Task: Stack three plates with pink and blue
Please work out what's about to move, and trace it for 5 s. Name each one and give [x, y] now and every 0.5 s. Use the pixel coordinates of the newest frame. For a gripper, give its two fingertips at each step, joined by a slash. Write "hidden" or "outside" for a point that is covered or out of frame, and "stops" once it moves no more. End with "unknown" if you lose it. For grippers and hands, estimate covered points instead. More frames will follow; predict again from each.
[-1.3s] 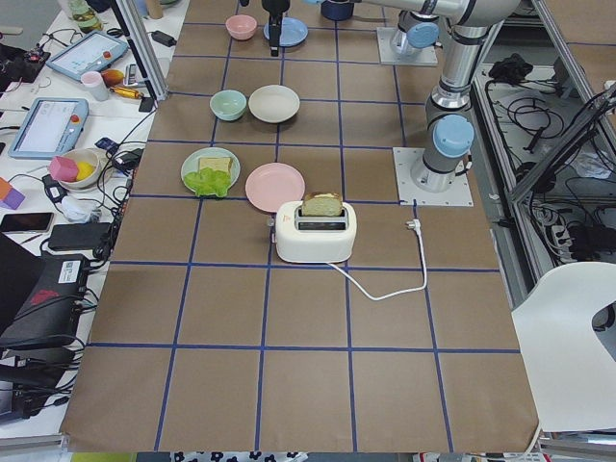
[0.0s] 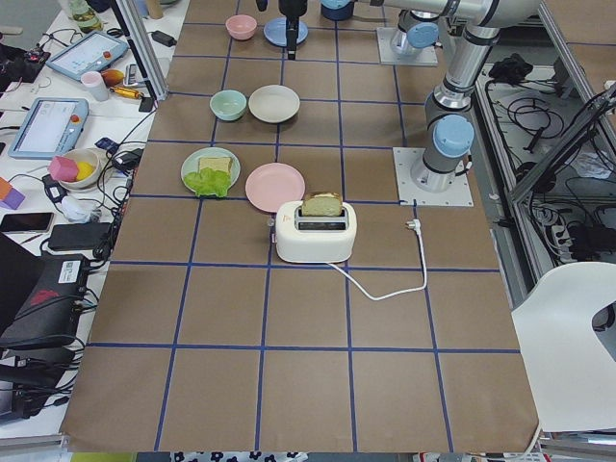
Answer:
pink plate: [275, 187] [275, 187] [275, 187] [275, 187] [275, 187] [275, 187] [275, 187] [275, 187] [273, 163] [271, 130] [269, 105]
right gripper: [292, 60]/[292, 55] [290, 77]/[289, 71] [288, 94]/[287, 87] [286, 110]/[285, 104] [286, 139]/[285, 133] [285, 164]/[284, 157] [280, 172]/[279, 165] [279, 169]/[279, 165] [277, 144]/[277, 140] [274, 111]/[274, 107] [273, 85]/[273, 81]

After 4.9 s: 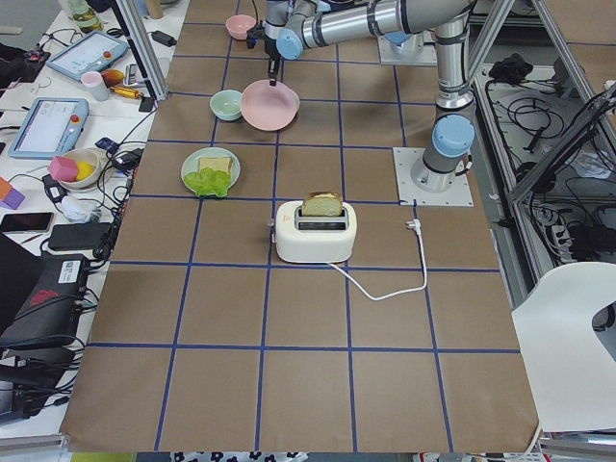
blue plate: [286, 32] [281, 24] [276, 17] [273, 22] [271, 40] [270, 57] [270, 72] [270, 83] [270, 94] [274, 99] [274, 100]
right gripper: [272, 86]/[272, 82] [275, 85]/[275, 80] [277, 83]/[277, 79] [278, 79]/[278, 74] [279, 71]/[279, 66] [280, 62]/[279, 58] [281, 59]/[280, 54] [283, 63]/[282, 57] stops
left gripper: [285, 20]/[285, 17] outside outside outside outside outside [275, 54]/[275, 51] [276, 64]/[276, 61] [276, 75]/[276, 72] [264, 64]/[264, 59] outside

